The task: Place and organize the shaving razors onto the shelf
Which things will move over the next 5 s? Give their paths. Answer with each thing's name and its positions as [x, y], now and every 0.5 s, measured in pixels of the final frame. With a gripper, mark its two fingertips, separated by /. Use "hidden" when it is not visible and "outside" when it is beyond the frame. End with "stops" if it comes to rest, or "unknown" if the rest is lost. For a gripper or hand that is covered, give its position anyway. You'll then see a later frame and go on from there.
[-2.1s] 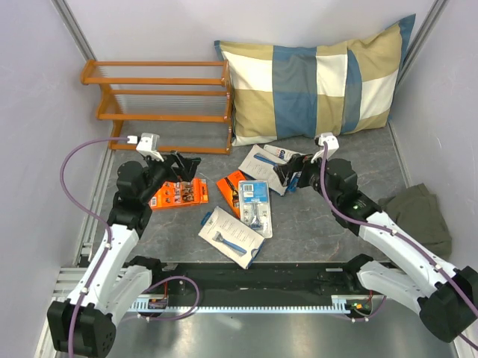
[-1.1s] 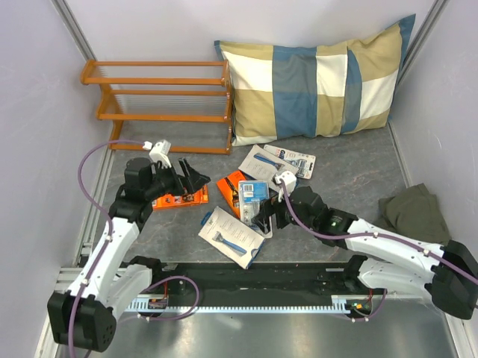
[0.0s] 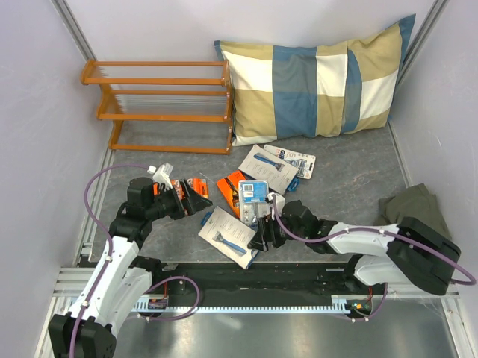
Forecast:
white and blue razor box: [231, 237] [224, 235] [228, 215] [227, 193] [224, 174] [213, 181] [220, 179] [229, 188] [245, 187] [271, 160] [276, 150]
robot's left gripper: [196, 207]/[211, 202] [197, 208]/[212, 204] [192, 195]/[208, 190] [200, 194]/[214, 192] [210, 186]/[218, 186] [216, 187]/[217, 187] [221, 182]/[222, 183] [232, 199]/[232, 200] [232, 191]/[239, 198] [222, 181]/[235, 185] [235, 178]/[241, 183]
robot's right gripper: [248, 246]/[260, 239] [244, 244]/[249, 241] [246, 230]/[251, 227] [261, 188]/[267, 188] [245, 188]/[248, 188] [232, 199]/[235, 197] [233, 208]/[238, 201] [233, 196]/[238, 186] [240, 185]/[241, 184] [274, 157]/[275, 157] [276, 148]/[276, 149]

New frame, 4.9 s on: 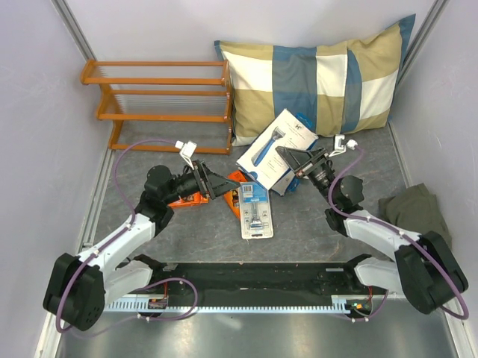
white and blue razor box: [277, 149] [271, 153] [273, 152] [273, 154] [271, 148] [238, 104] [176, 47] [148, 59] [143, 64] [139, 71] [138, 71]
robot's left gripper: [232, 180]/[239, 183] [247, 180]/[251, 187] [257, 180]/[259, 182] [261, 180]/[261, 181] [260, 176]/[261, 176] [235, 134]/[236, 134] [175, 68]/[176, 67] [150, 78]/[151, 76] [146, 81]/[146, 79] [143, 88]/[143, 86] [142, 91]/[141, 85]
robot's right gripper: [278, 147]/[278, 148] [272, 151]/[272, 152] [273, 151]/[273, 151] [273, 154]/[273, 155] [270, 166]/[269, 170] [280, 176]/[285, 172] [274, 190]/[283, 189] [272, 194]/[281, 193] [272, 198]/[282, 197] stops

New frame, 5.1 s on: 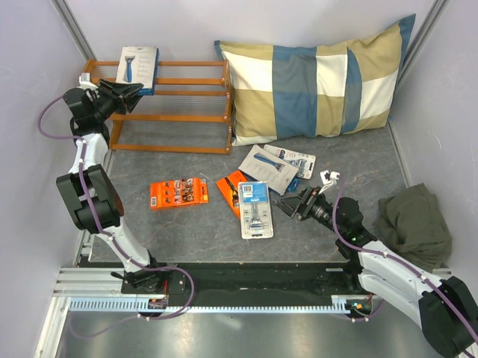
robot's left gripper: [142, 92]/[141, 85] [142, 94]/[140, 79] [143, 97]/[141, 80] [145, 110]/[144, 94] [160, 149]/[164, 137] [188, 180]/[198, 171] [195, 186]/[208, 180] stops
robot's right gripper: [273, 201]/[282, 200] [273, 202]/[283, 201] [273, 204]/[283, 203] [273, 206]/[283, 205] [274, 206]/[284, 205] [275, 202]/[289, 203] [285, 190]/[302, 195] [284, 178]/[295, 186] [283, 173]/[289, 179] [283, 179]/[285, 182] [288, 166]/[291, 168]

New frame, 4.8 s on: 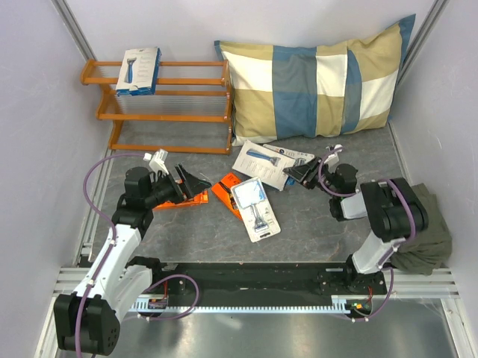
white and blue razor box: [263, 165] [261, 164] [243, 186] [240, 185] [240, 184] [243, 186] [241, 179] [232, 152] [230, 143] [232, 149] [228, 151]
robot's left gripper: [197, 189]/[209, 184] [198, 181]/[210, 179] [208, 182]/[218, 184] [215, 191]/[222, 193] [217, 193]/[221, 194] [218, 194]/[222, 195] [218, 191]/[222, 191] [214, 170]/[217, 169] [211, 160]/[213, 158] [214, 169]/[216, 167] [214, 170]/[215, 169]
robot's right gripper: [285, 170]/[288, 173] [286, 163]/[289, 163] [269, 177]/[271, 175] [265, 176]/[267, 172] [263, 171]/[266, 166] [266, 160]/[277, 150] [274, 157]/[288, 149] [277, 163]/[290, 158] [255, 172]/[260, 170] [246, 158]/[247, 158] [239, 153]/[239, 153]

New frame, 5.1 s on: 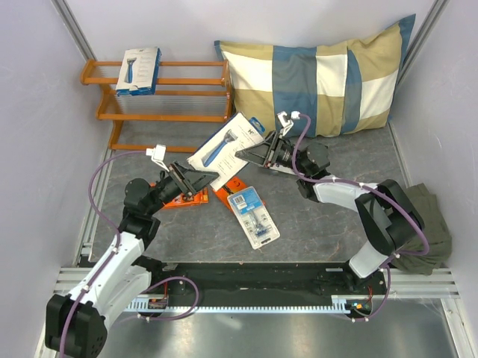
white and blue razor box: [226, 151] [227, 151] [228, 153] [229, 153] [230, 147] [223, 115] [201, 78] [185, 65] [188, 73] [187, 74] [182, 71]
robot's left gripper: [214, 173]/[217, 173] [215, 179]/[218, 180] [217, 180]/[217, 180] [217, 180]/[217, 180] [217, 176]/[217, 176] [215, 146]/[215, 146] [202, 108]/[202, 108] [187, 94]/[187, 94] [192, 97]/[192, 97] [189, 93]/[189, 93] [186, 91]/[186, 91]
robot's right gripper: [237, 154]/[236, 153] [239, 153]/[238, 152] [240, 150]/[239, 149] [244, 153]/[248, 150] [264, 165]/[276, 158] [272, 187]/[287, 182] [274, 194]/[289, 190] [274, 196]/[289, 191] [273, 198]/[288, 194] [274, 201]/[289, 197] [274, 203]/[289, 199]

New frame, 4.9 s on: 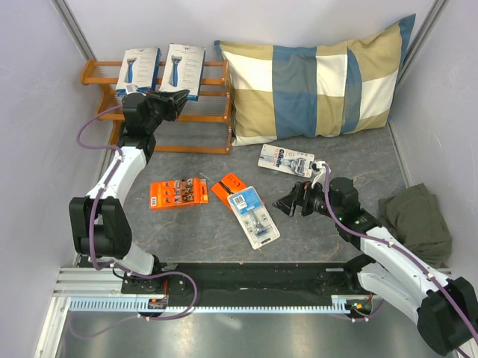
clear razor blister pack with blue label: [253, 218] [253, 218] [253, 218] [253, 218] [253, 218] [253, 218] [253, 218] [252, 217] [251, 217] [244, 215] [243, 212]
robot's left gripper: [187, 92]/[187, 92] [181, 91]/[180, 89] [183, 91]/[182, 84] [185, 96]/[182, 77] [184, 98]/[182, 78] [188, 135]/[187, 116] [192, 179]/[193, 164] [190, 201]/[198, 187] [202, 210]/[214, 198] [207, 217]/[219, 206] [207, 217]/[219, 206]
robot's right gripper: [274, 203]/[289, 199] [274, 203]/[289, 199] [274, 204]/[289, 200] [274, 203]/[289, 199] [274, 203]/[288, 199] [274, 206]/[288, 202] [274, 211]/[288, 208] [271, 219]/[285, 215] [256, 222]/[267, 218] [244, 218]/[246, 217] [245, 214]/[247, 213]

